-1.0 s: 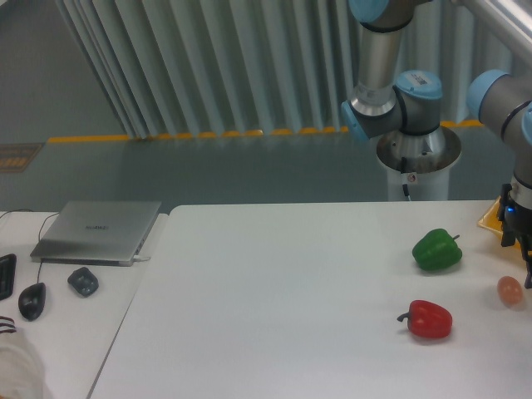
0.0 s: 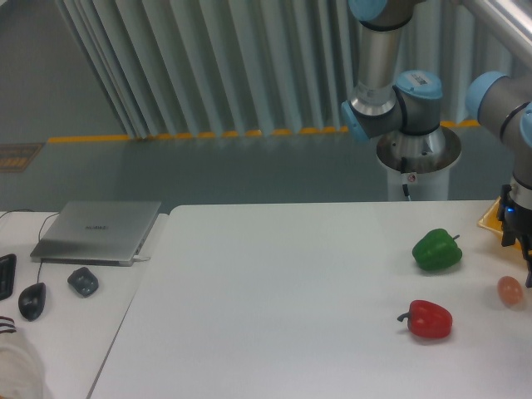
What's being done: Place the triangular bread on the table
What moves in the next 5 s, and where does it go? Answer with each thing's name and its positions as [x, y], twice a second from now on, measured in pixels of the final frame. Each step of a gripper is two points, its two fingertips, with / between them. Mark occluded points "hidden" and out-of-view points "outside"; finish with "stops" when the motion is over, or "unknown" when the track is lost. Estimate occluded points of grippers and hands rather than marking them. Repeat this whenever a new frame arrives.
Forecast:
triangular bread: hidden hidden hidden hidden hidden hidden hidden hidden hidden [530, 261] [510, 301]
gripper: [530, 282]/[507, 245] outside/[530, 237] outside outside outside outside outside outside outside outside [518, 299]/[512, 295]

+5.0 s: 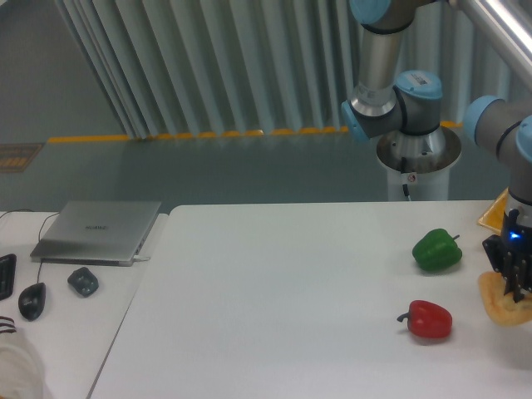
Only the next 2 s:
triangular bread: [510, 301] [492, 360] stops
gripper: [518, 299]/[512, 295] outside/[493, 279] outside/[501, 266] outside outside

